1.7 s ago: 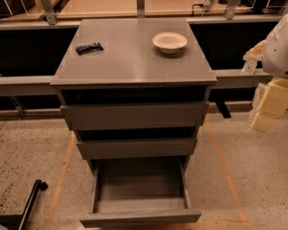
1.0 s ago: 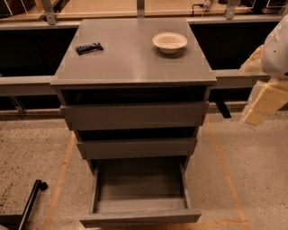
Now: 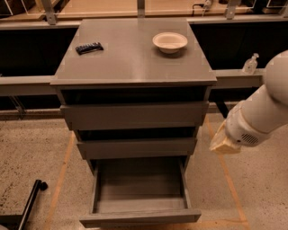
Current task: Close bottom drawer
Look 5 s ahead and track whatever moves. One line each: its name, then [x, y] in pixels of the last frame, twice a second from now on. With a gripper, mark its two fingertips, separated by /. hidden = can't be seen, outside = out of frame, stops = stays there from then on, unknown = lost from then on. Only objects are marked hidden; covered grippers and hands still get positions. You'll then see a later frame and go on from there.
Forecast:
robot gripper: [211, 150]/[213, 142] [207, 154]/[210, 145] [197, 168]/[199, 161] [187, 181]/[189, 175] [181, 185]/[182, 179] [168, 194]/[170, 189] [163, 202]/[164, 197] [163, 206]/[164, 201] [168, 205]/[168, 200] [171, 211]/[171, 206] [175, 216]/[174, 212]

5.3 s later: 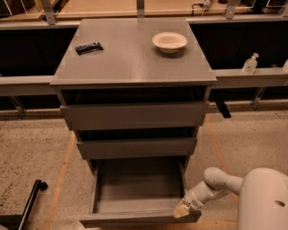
gray drawer: [140, 192] [140, 192] [140, 192] [140, 192] [140, 192] [140, 192] [140, 192] [140, 188] [140, 187] [140, 186] [140, 182]
robot gripper: [175, 217]/[174, 212] [174, 222]/[172, 218] [174, 228]/[171, 224] [173, 227]/[171, 223] [174, 227]/[171, 223] [174, 227]/[171, 223] [174, 227]/[171, 223] [173, 224]/[170, 221] [172, 222]/[169, 218] [172, 218]/[169, 214] [172, 210]/[170, 207]

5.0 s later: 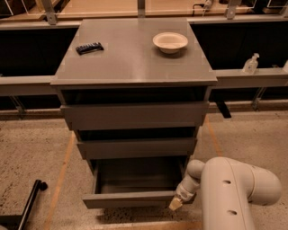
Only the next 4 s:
gray drawer: [140, 182] [140, 180] [139, 178] [139, 175] [139, 174] [138, 172] [138, 170] stops
robot gripper: [172, 210]/[170, 207] [172, 208]/[170, 204] [170, 204]/[168, 201] [168, 199]/[166, 196] [168, 194]/[165, 191] [167, 189]/[164, 185] [167, 186]/[164, 183] [166, 187]/[163, 184] [165, 188]/[162, 185]

